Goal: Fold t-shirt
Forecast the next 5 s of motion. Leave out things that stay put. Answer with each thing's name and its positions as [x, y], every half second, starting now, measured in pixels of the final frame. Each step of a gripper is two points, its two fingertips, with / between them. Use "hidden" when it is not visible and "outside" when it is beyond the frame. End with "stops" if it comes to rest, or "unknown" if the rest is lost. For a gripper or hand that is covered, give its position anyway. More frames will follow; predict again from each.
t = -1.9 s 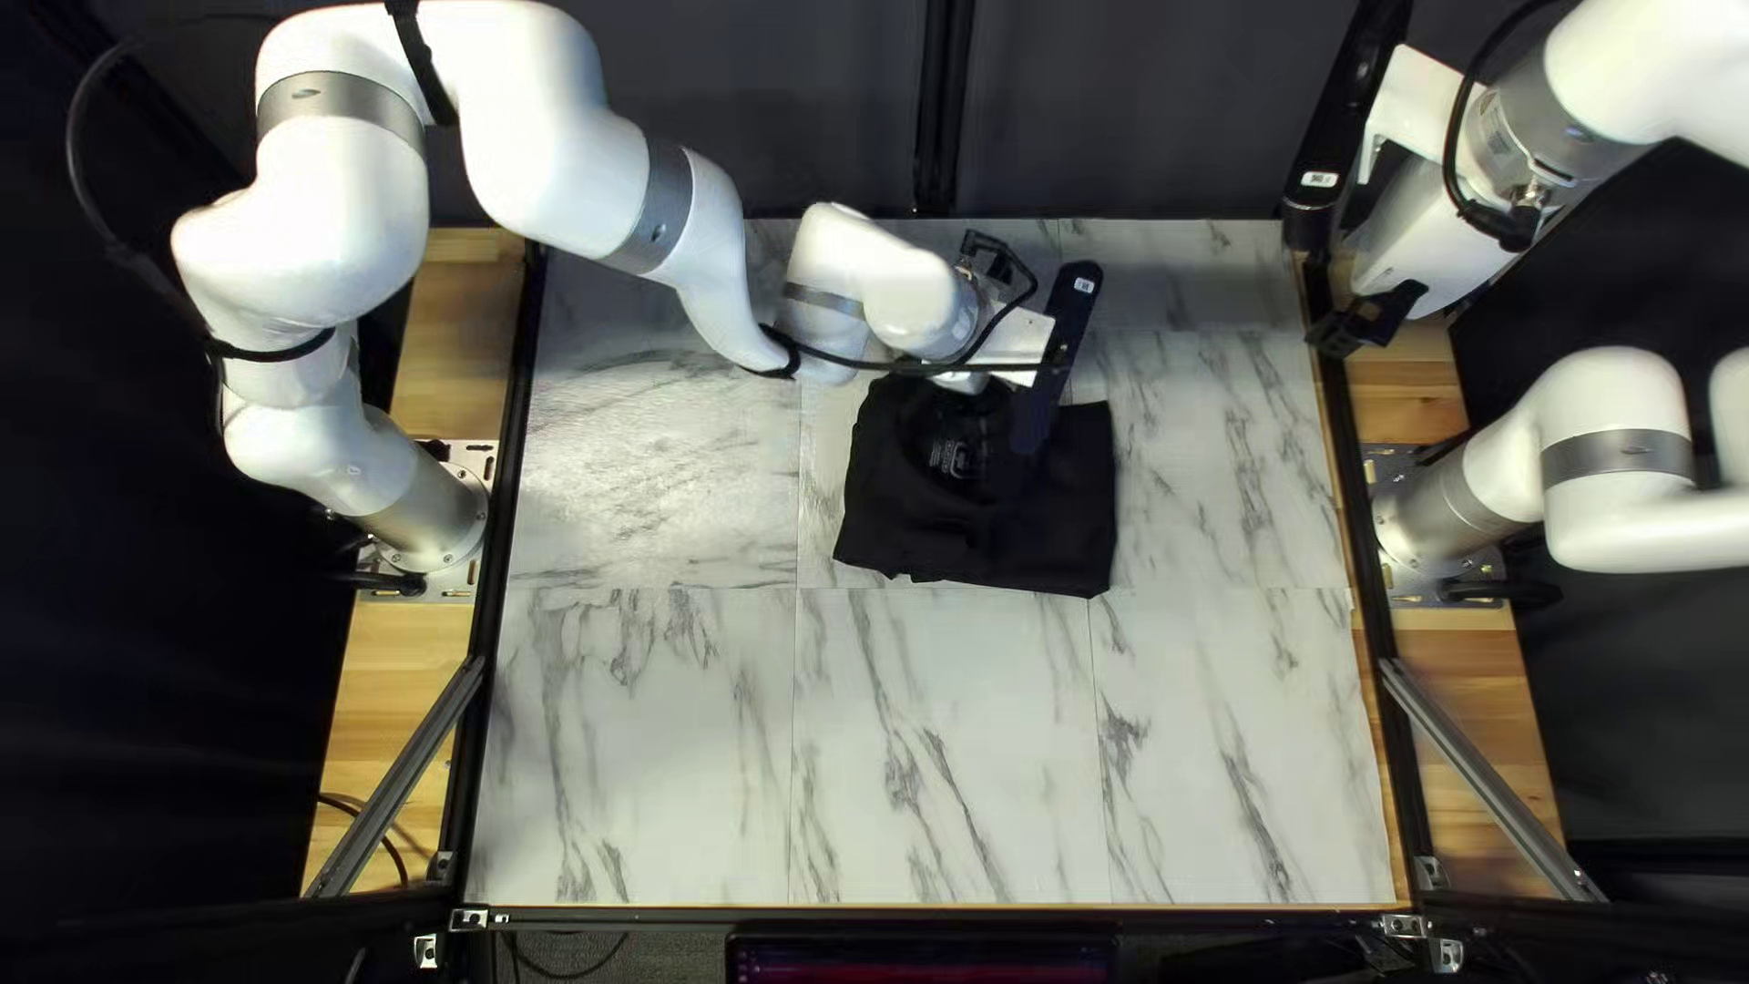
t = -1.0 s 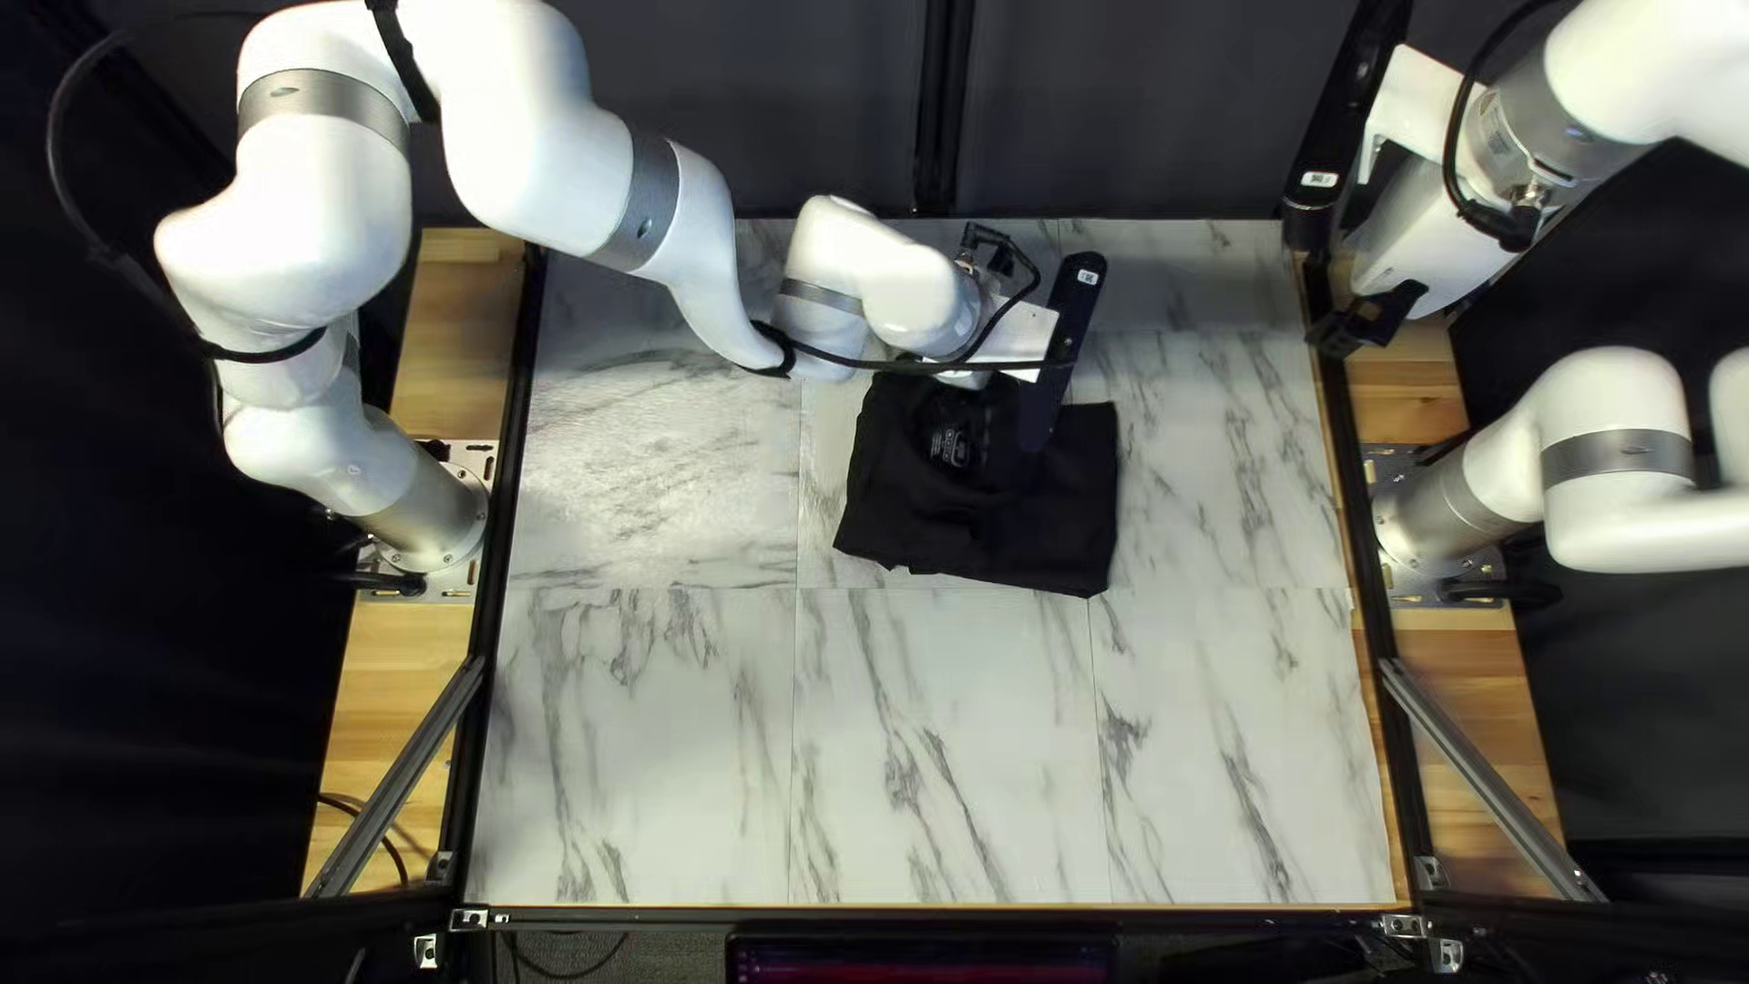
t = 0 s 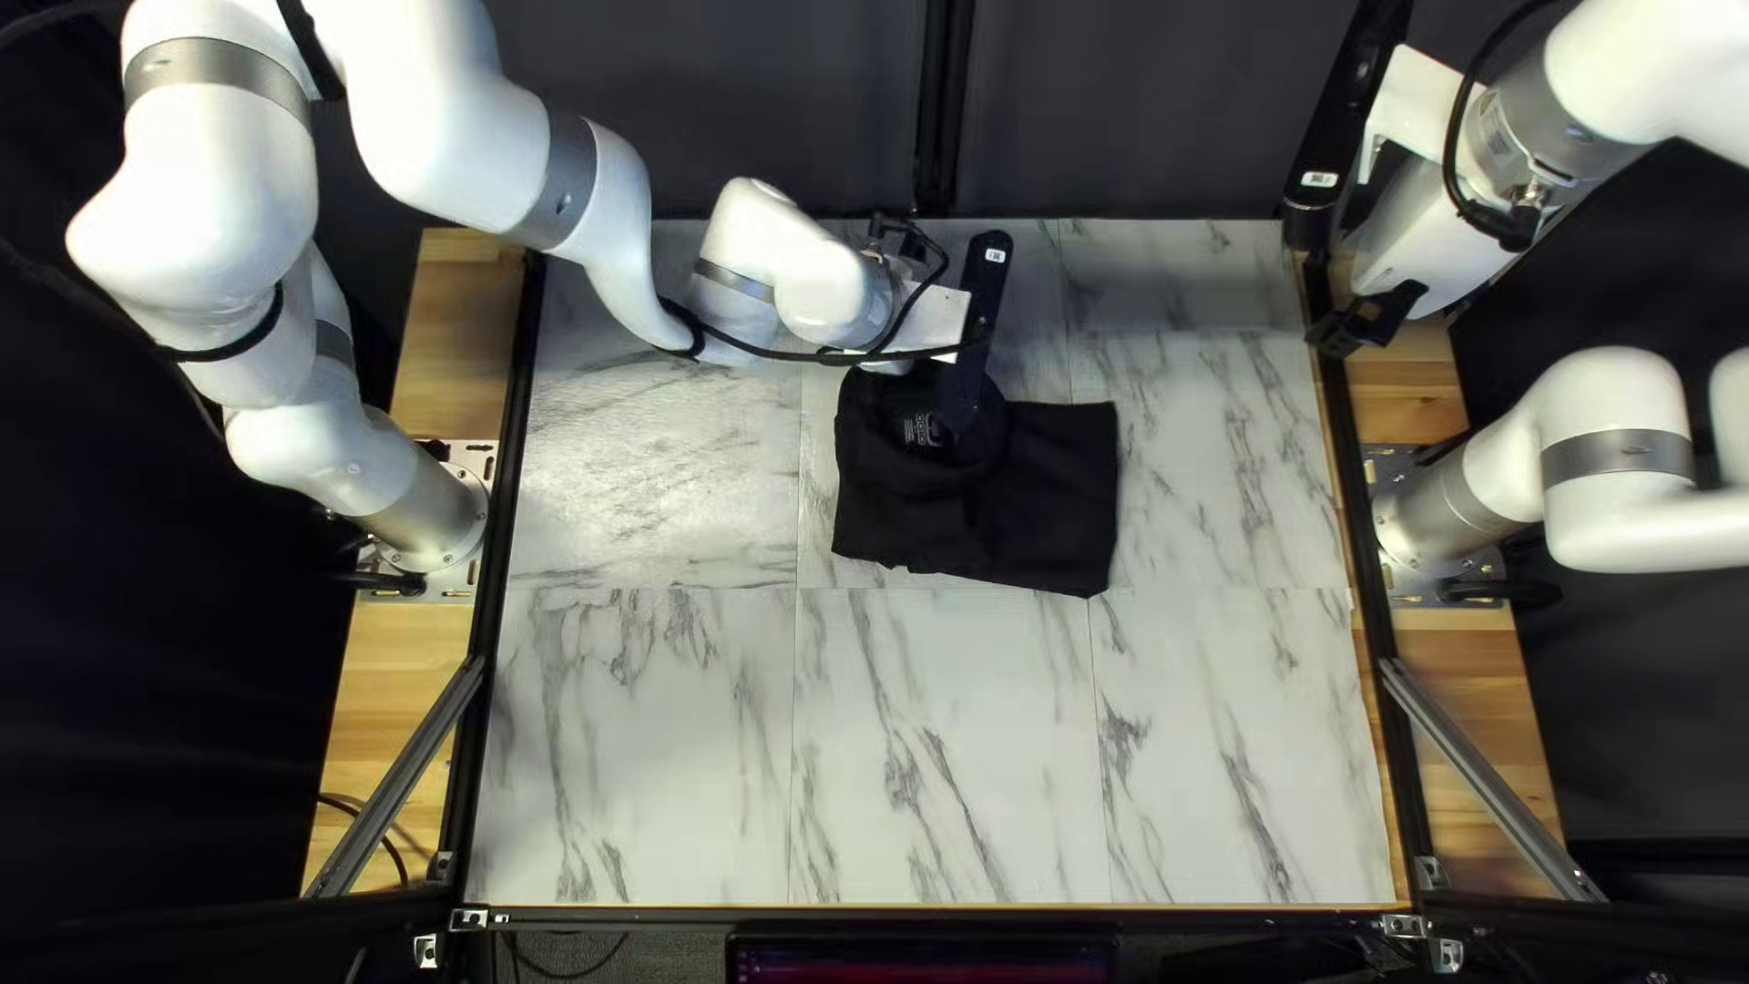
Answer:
left gripper: [932, 369]/[926, 383] [937, 362]/[932, 375] [943, 354]/[937, 368] [941, 349]/[935, 362] [949, 348]/[943, 362] [978, 350]/[972, 363] [983, 345]/[971, 387] [975, 382]/[944, 470] [950, 459]/[919, 562] [937, 473]/[906, 576] [928, 473]/[894, 575]

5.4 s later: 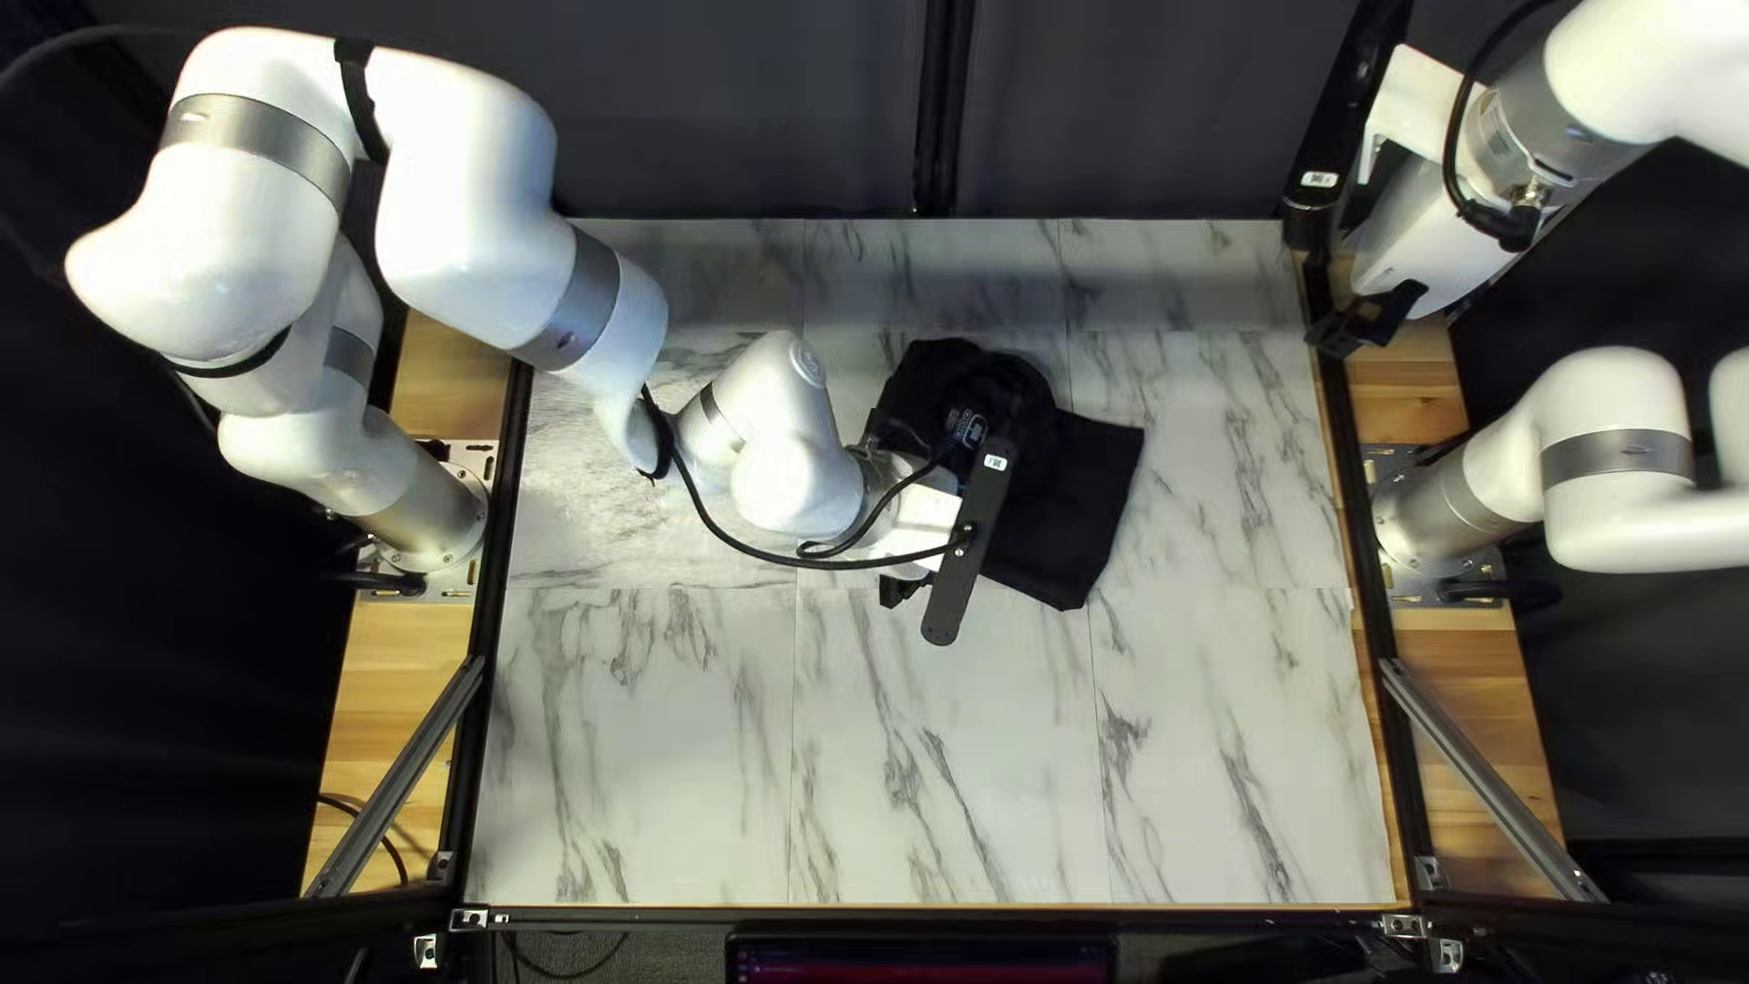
black t-shirt: [992, 476] [992, 476] [992, 476] [992, 476] [992, 476] [992, 476] [996, 477] [1006, 482] [1014, 485] [1032, 497] [1041, 505]
left gripper: [921, 473]/[885, 574] [910, 473]/[872, 566] [926, 481]/[888, 569] [919, 487]/[879, 570] [919, 494]/[887, 560] [921, 507]/[904, 542] [925, 523]/[916, 537] [951, 526]/[943, 539] [972, 513]/[964, 527] [1007, 520]/[999, 534] [1031, 504]/[1010, 548]

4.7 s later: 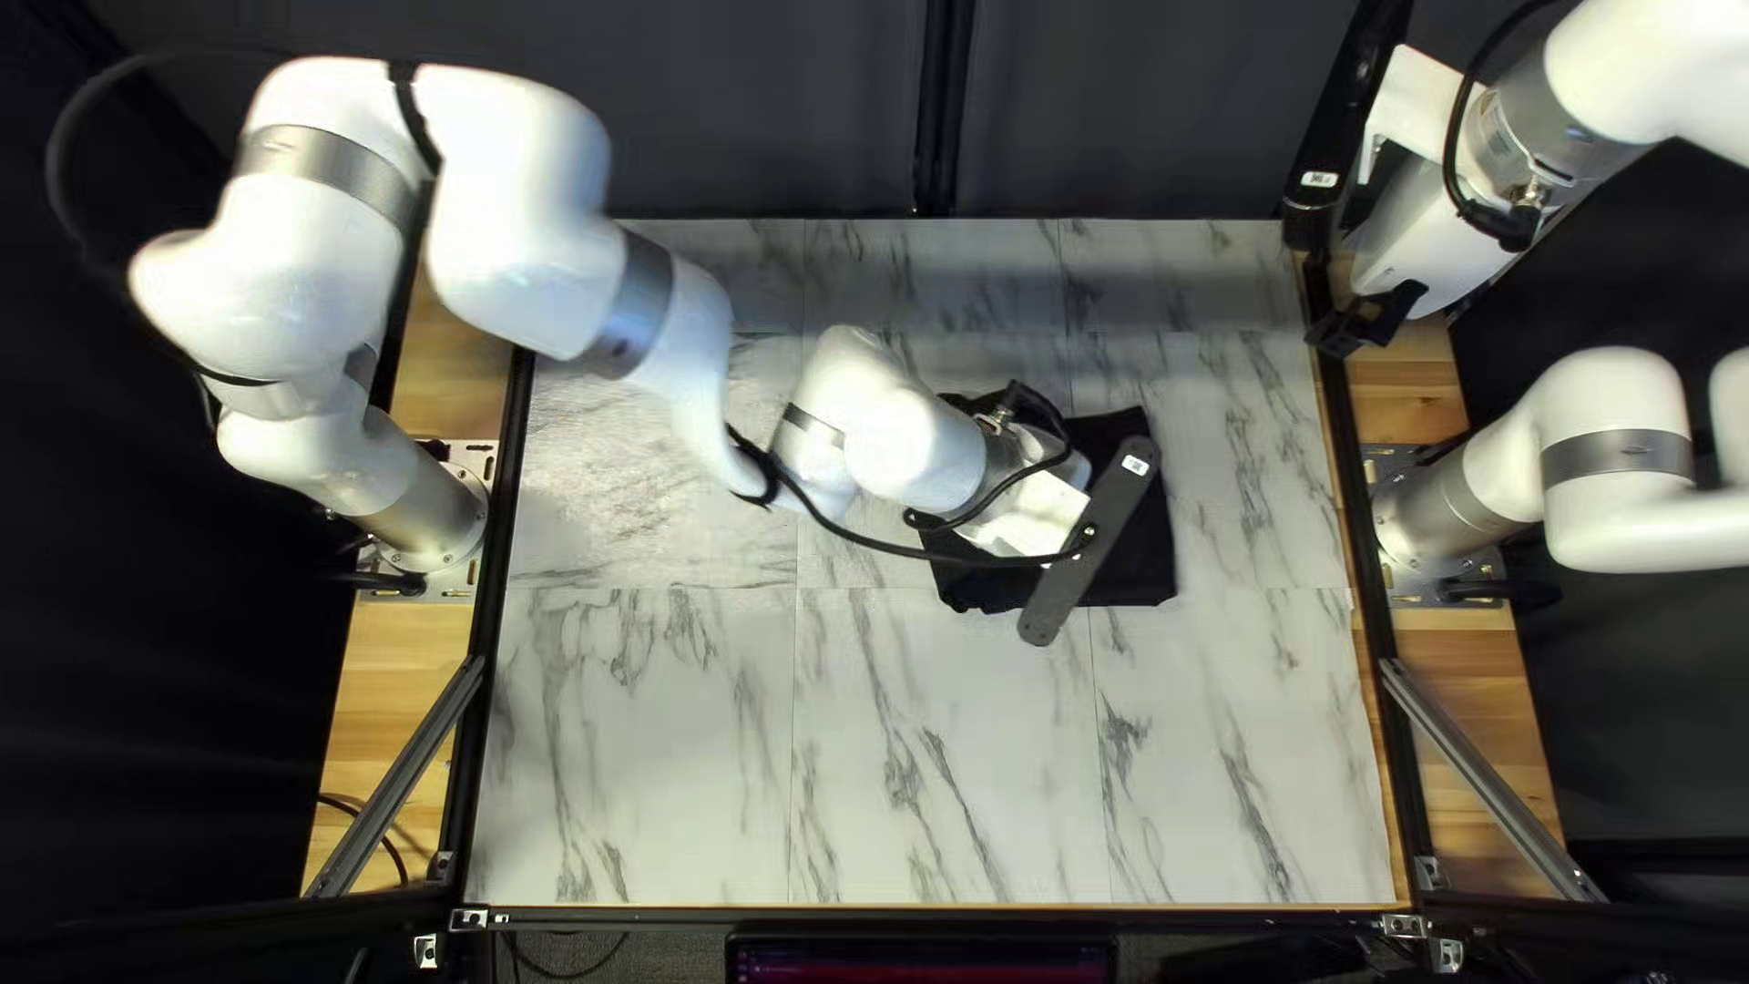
left gripper: [1022, 528]/[1014, 541] [1032, 488]/[1002, 548] [1022, 430]/[969, 523] [995, 340]/[940, 429] [1011, 345]/[955, 428] [1028, 351]/[969, 427] [1036, 361]/[981, 425] [1004, 395]/[984, 418] [991, 415]/[983, 426] [1000, 429]/[992, 440] [1017, 429]/[1008, 440]

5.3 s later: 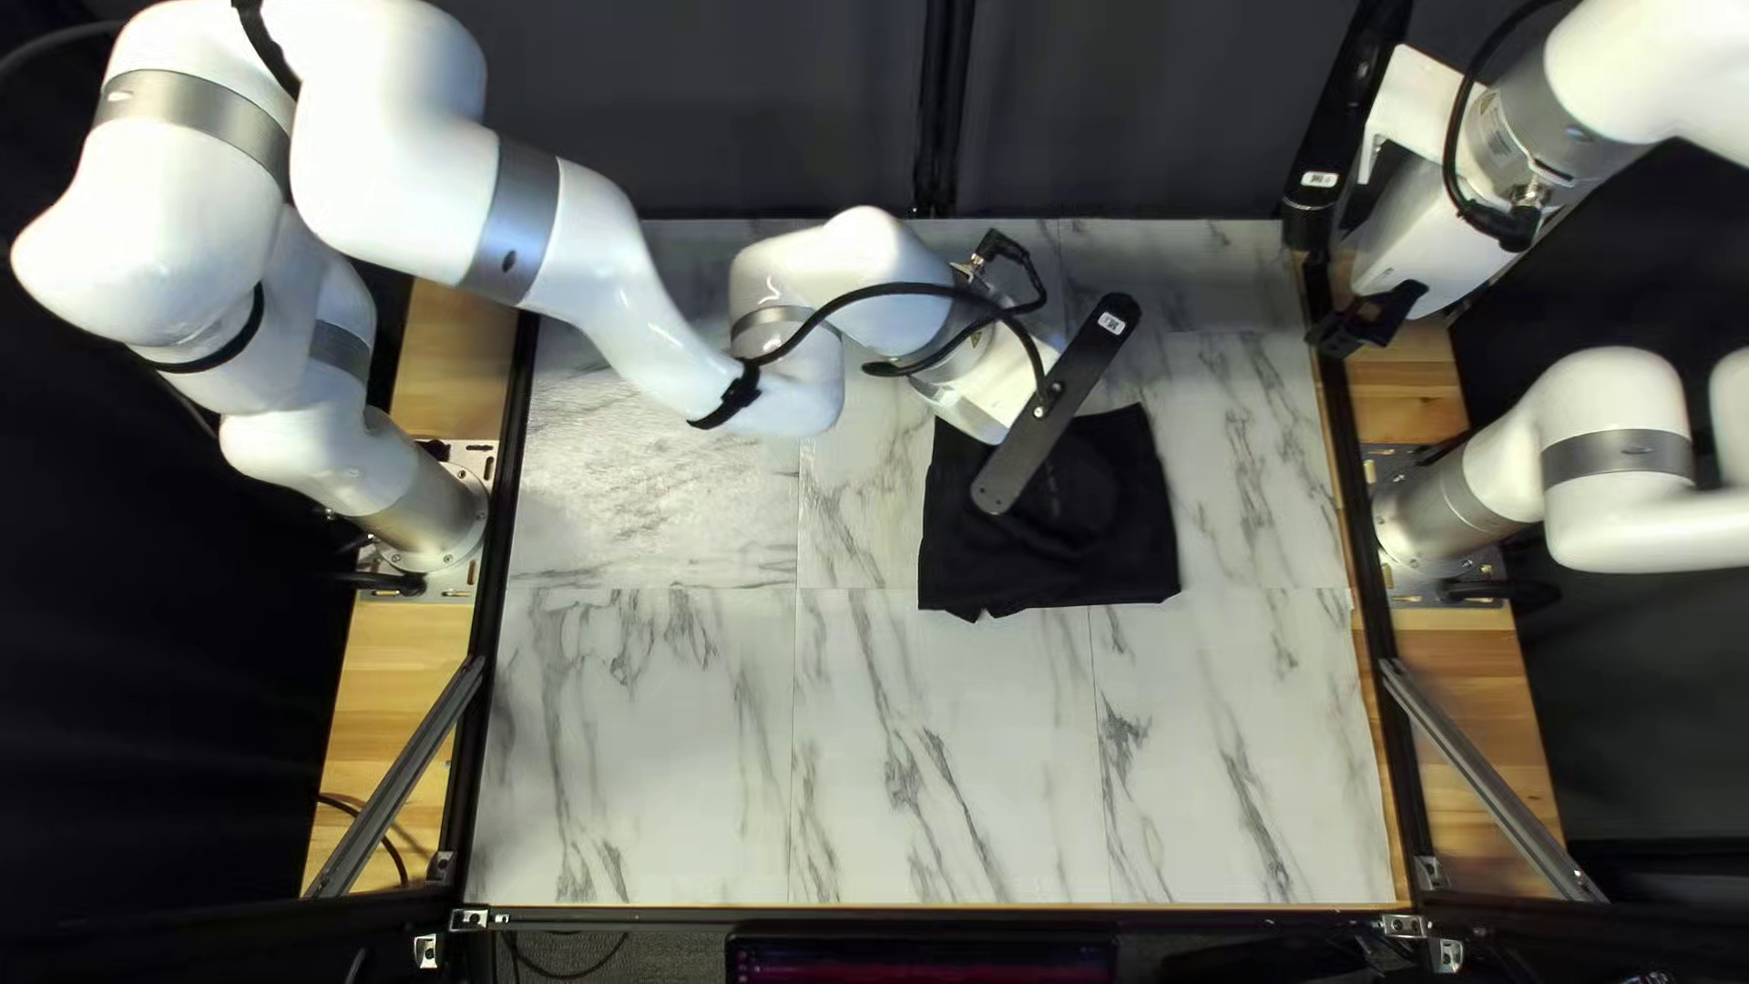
left gripper: [1028, 429]/[1019, 440] [1045, 429]/[1037, 440] [1071, 419]/[1053, 445] [1098, 394]/[1056, 457] [1079, 338]/[1027, 430] [943, 232]/[903, 342] [827, 201]/[791, 320] [803, 200]/[768, 320] stops
right gripper: [1301, 240]/[1312, 342] [1301, 240]/[1312, 342] [1301, 240]/[1312, 342] [1301, 240]/[1312, 342] [1301, 240]/[1312, 342] [1301, 240]/[1312, 342] [1301, 240]/[1312, 342] [1301, 240]/[1312, 342] [1219, 315]/[1231, 415] [1116, 408]/[1130, 506] [1076, 454]/[1090, 556]

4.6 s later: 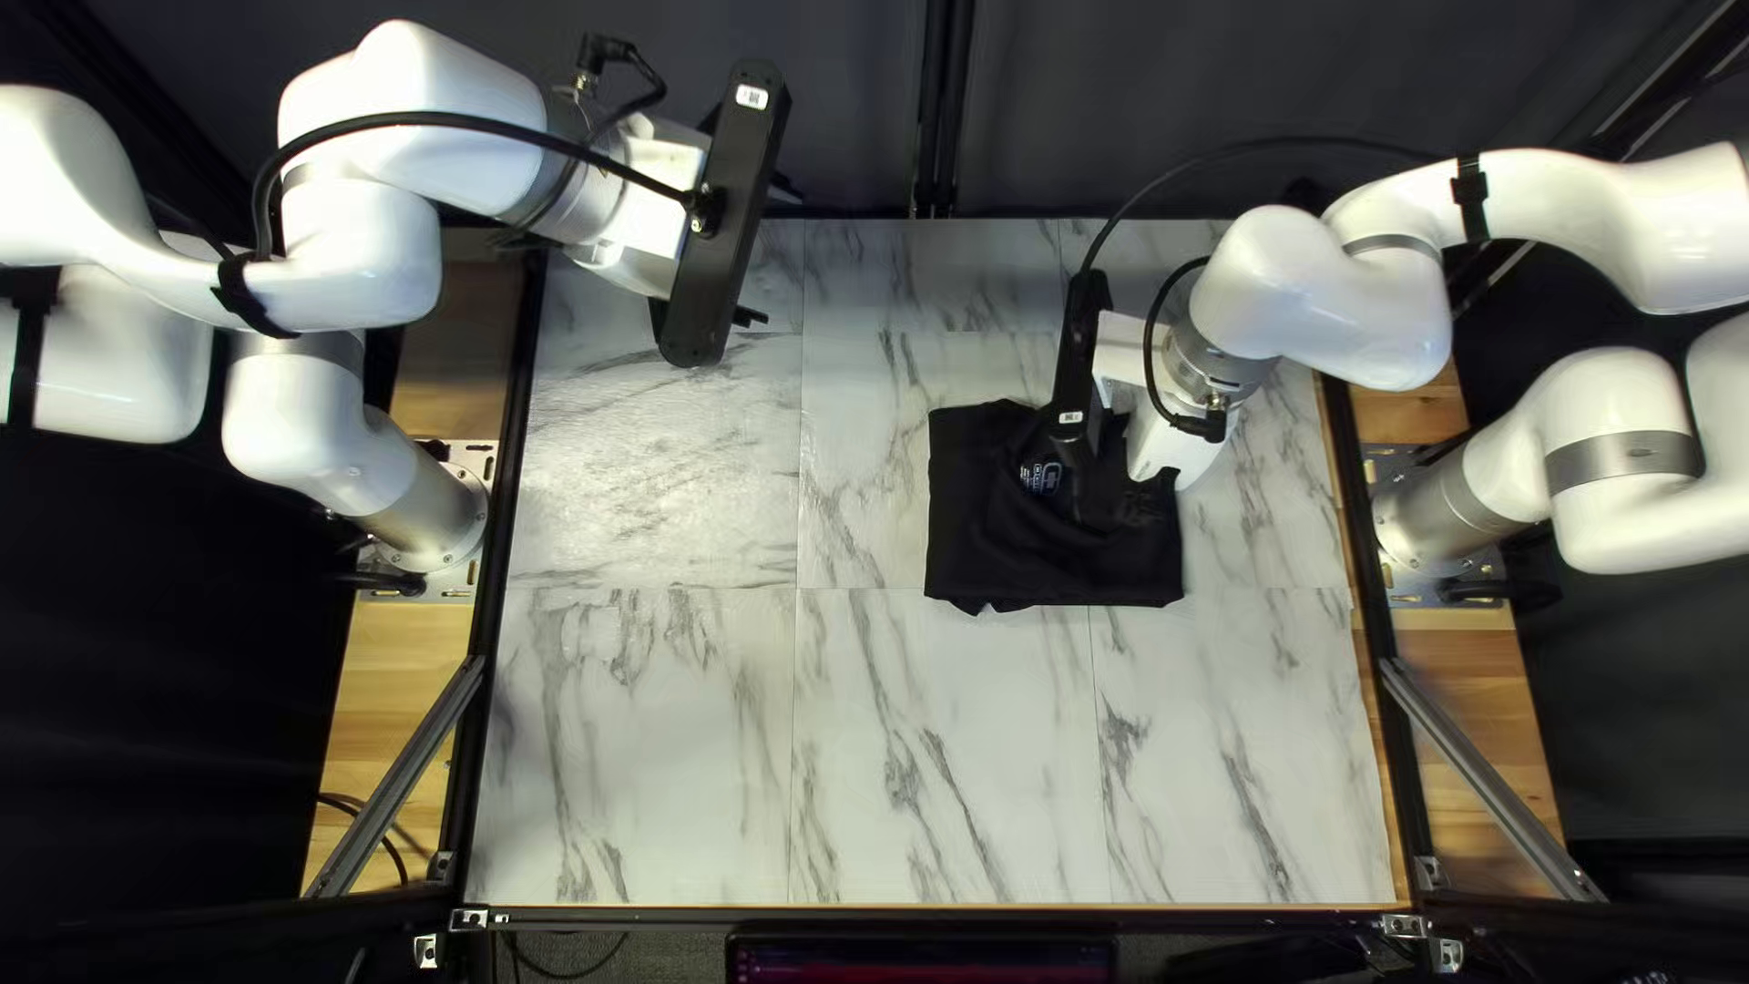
black t-shirt: [1055, 506] [1055, 506] [1055, 506] [1055, 506] [1055, 506] [1062, 509] [1083, 517] [1098, 523] stops
right gripper: [1096, 426]/[1110, 525] [1071, 461]/[1085, 564] [1062, 473]/[1074, 566] [1059, 482]/[1069, 554] [1067, 499]/[1071, 524] [1076, 492]/[1079, 506] [1099, 492]/[1101, 506] [1120, 515]/[1123, 529] [1116, 535]/[1122, 558] [1124, 469]/[1143, 537] [1127, 415]/[1153, 499]

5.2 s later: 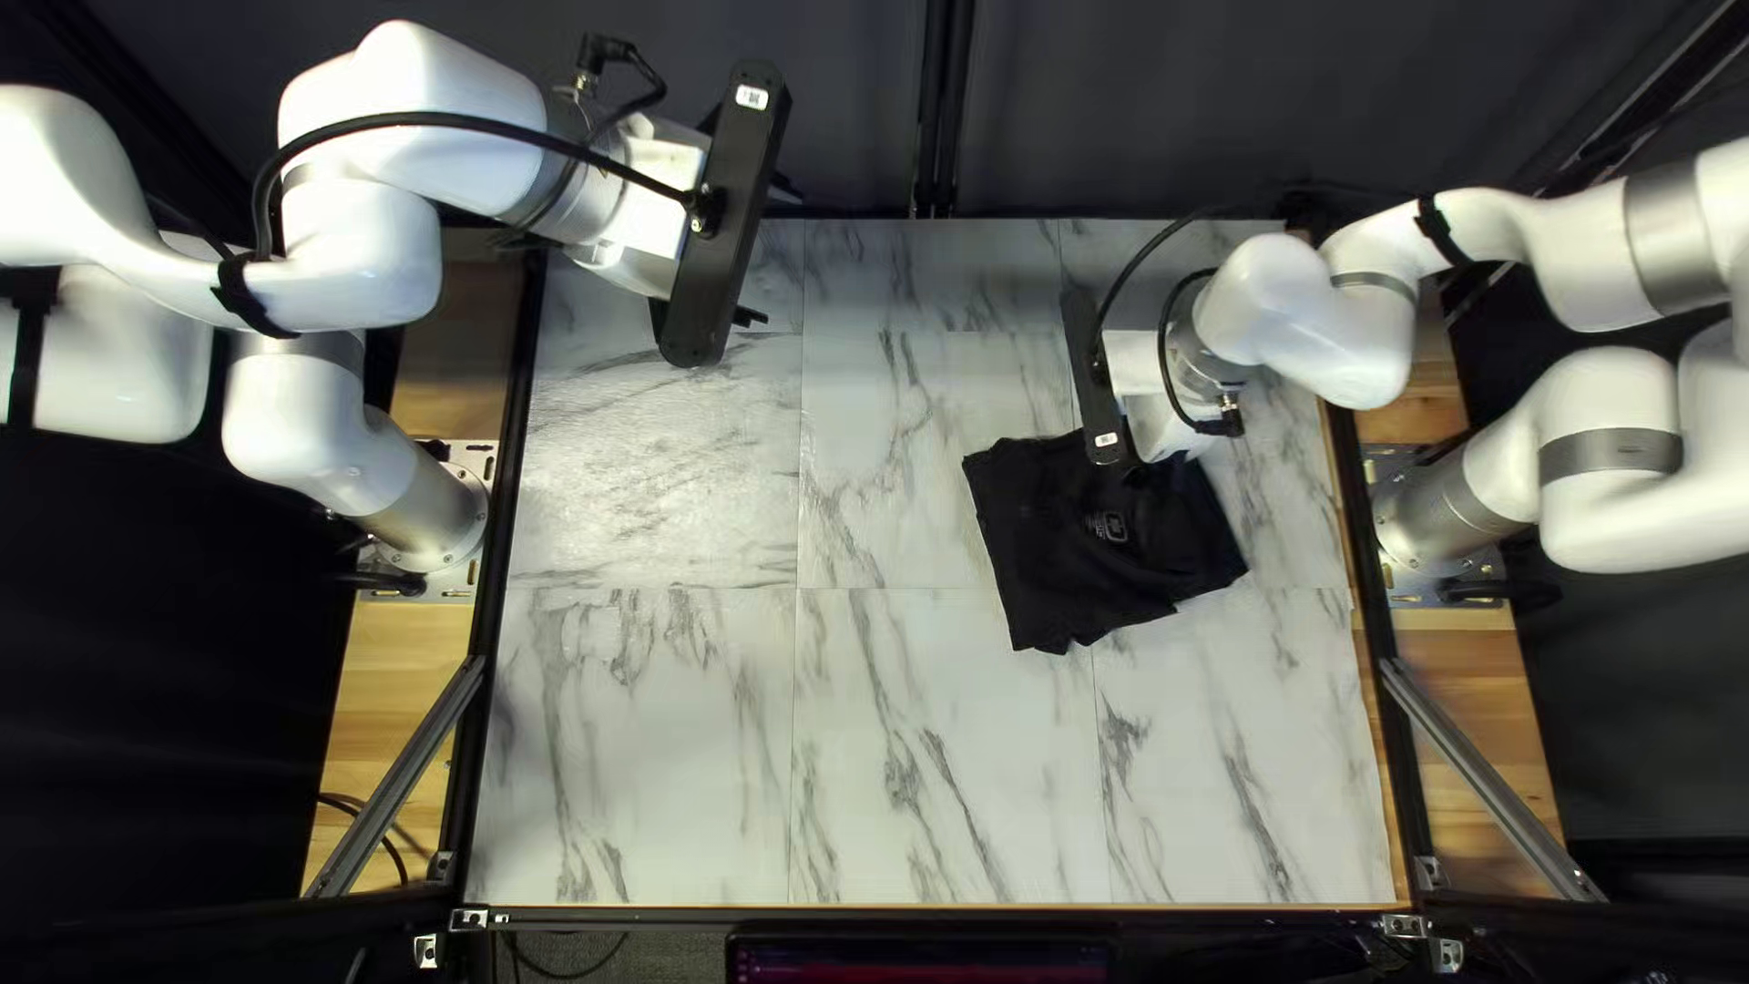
right gripper: [1120, 413]/[1145, 486] [1126, 445]/[1131, 458] [1126, 421]/[1133, 439] [1131, 428]/[1146, 492] [1134, 434]/[1156, 529] [1134, 442]/[1158, 534] [1133, 448]/[1158, 538] [1126, 446]/[1153, 533] stops

